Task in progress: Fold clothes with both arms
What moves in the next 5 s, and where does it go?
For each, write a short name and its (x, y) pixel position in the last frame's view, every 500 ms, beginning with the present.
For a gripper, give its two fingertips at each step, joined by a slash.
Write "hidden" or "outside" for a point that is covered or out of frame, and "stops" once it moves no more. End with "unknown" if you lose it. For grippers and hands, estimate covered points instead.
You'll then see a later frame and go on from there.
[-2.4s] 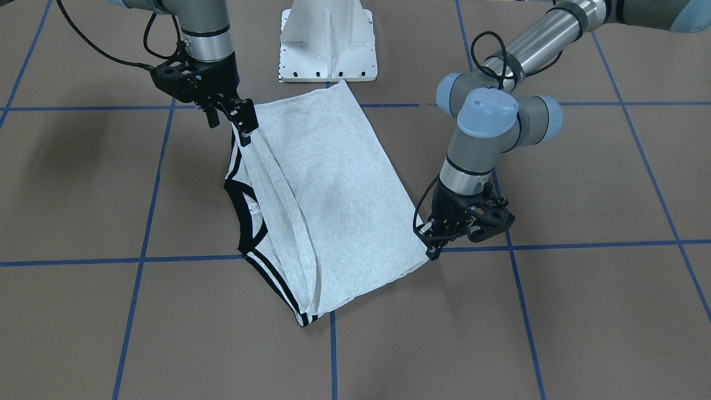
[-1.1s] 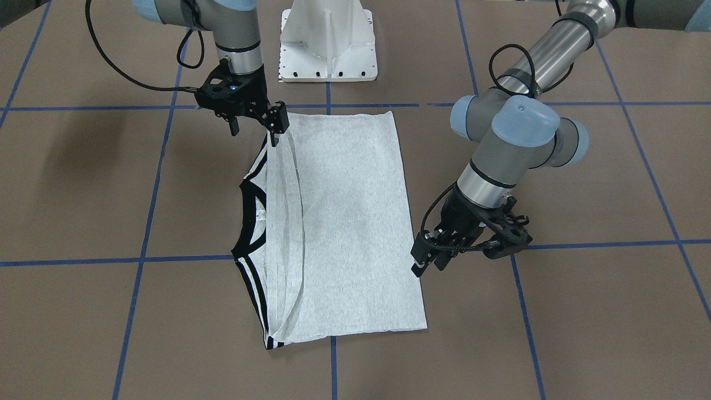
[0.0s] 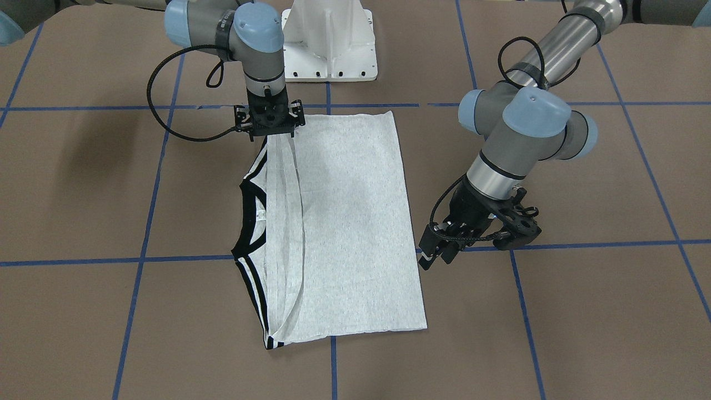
robot's left gripper: (444, 262)/(423, 268) (442, 261)/(421, 266) (441, 260)/(420, 264) (439, 258)/(418, 263) (450, 243)/(429, 247) (453, 233)/(432, 237) (453, 232)/(432, 236) (451, 229)/(431, 233) stops
robot's right gripper: (291, 136)/(254, 140) (288, 149)/(253, 155) (256, 165)/(219, 172) (249, 169)/(210, 177) (286, 186)/(246, 195) (299, 220)/(259, 228) (260, 247)/(219, 257) (247, 244)/(205, 254) (270, 204)/(229, 200) (302, 167)/(272, 151) (299, 140)/(274, 123)

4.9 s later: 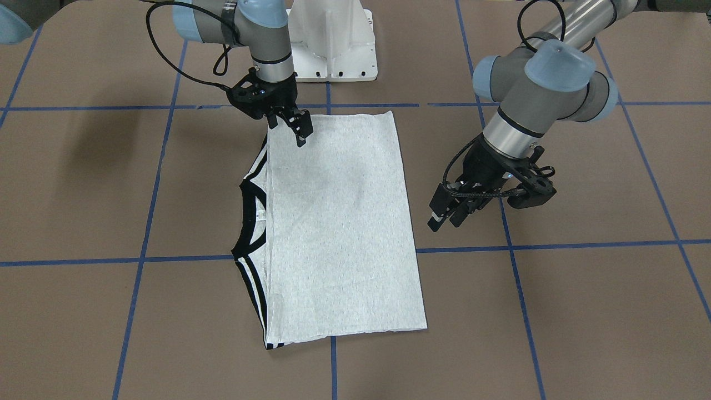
robot's left gripper: (452, 226)/(432, 229) (453, 224)/(432, 228) (453, 224)/(432, 228) (453, 224)/(432, 228) (453, 225)/(432, 228) (453, 224)/(432, 228) (453, 221)/(432, 225) (447, 210)/(427, 214) (411, 147)/(395, 152) (401, 119)/(386, 126) (397, 111)/(383, 118)
robot's right gripper: (300, 145)/(275, 128) (298, 135)/(274, 118) (295, 135)/(272, 118) (294, 136)/(271, 120) (294, 136)/(273, 121) (289, 134)/(278, 126) (287, 129)/(284, 127) stops

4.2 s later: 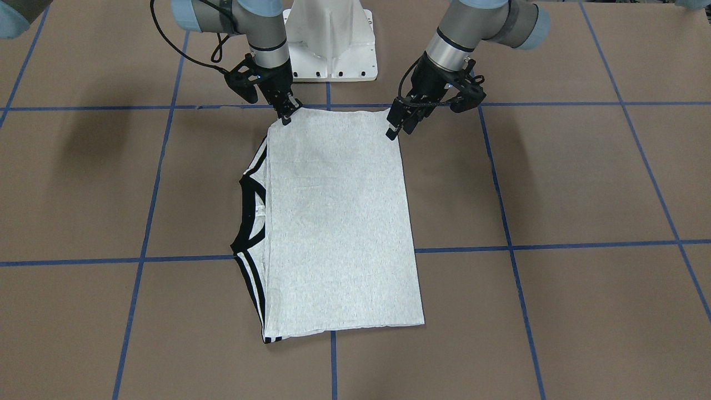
grey T-shirt with black trim: (330, 224) (330, 224) (330, 224) (329, 222) (328, 217) (327, 213) (326, 205) (324, 194) (324, 196) (325, 214) (327, 231)
robot's left gripper: (405, 134)/(389, 139) (399, 115)/(385, 122) (396, 110)/(382, 117) (394, 111)/(383, 117) (389, 114)/(388, 115) (385, 108)/(384, 109) (378, 76)/(378, 76) (379, 73)/(379, 73) (391, 123)/(391, 123) (406, 174)/(406, 175) (406, 214)/(406, 214)
robot's right gripper: (286, 124)/(284, 122) (286, 124)/(284, 122) (287, 123)/(284, 121) (287, 122)/(285, 120) (287, 122)/(284, 120) (286, 120)/(284, 118) (282, 95)/(280, 93) (282, 87)/(280, 86) (273, 135)/(271, 133) (274, 182)/(273, 179) (282, 222)/(280, 219)

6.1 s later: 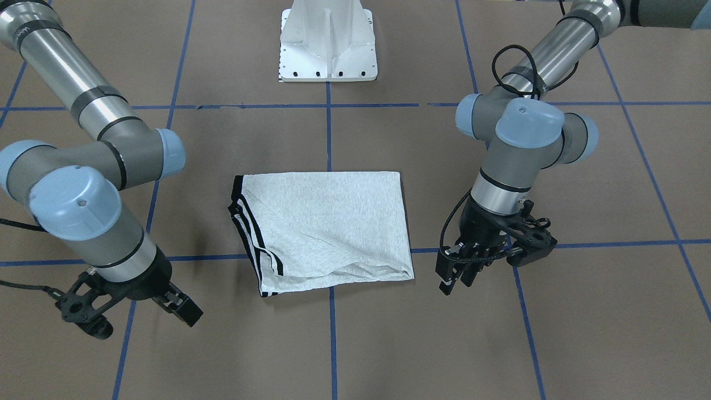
robot's left gripper: (465, 285)/(445, 292) (519, 268)/(495, 268) (621, 251)/(591, 243) (709, 232)/(667, 217) outside/(700, 197) outside outside outside outside outside/(710, 189) outside/(707, 184)
robot's right gripper: (195, 320)/(161, 296) (89, 318)/(48, 303) outside outside outside outside outside outside outside stops

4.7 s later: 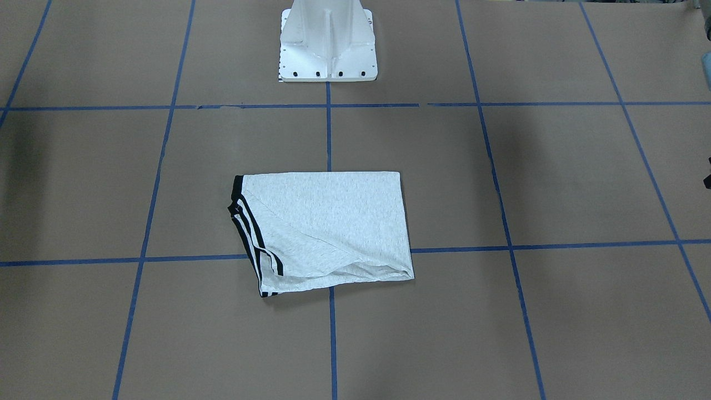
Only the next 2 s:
robot's left gripper: outside/(707, 186) outside/(707, 183) outside/(706, 183) outside/(706, 179) outside/(704, 171)

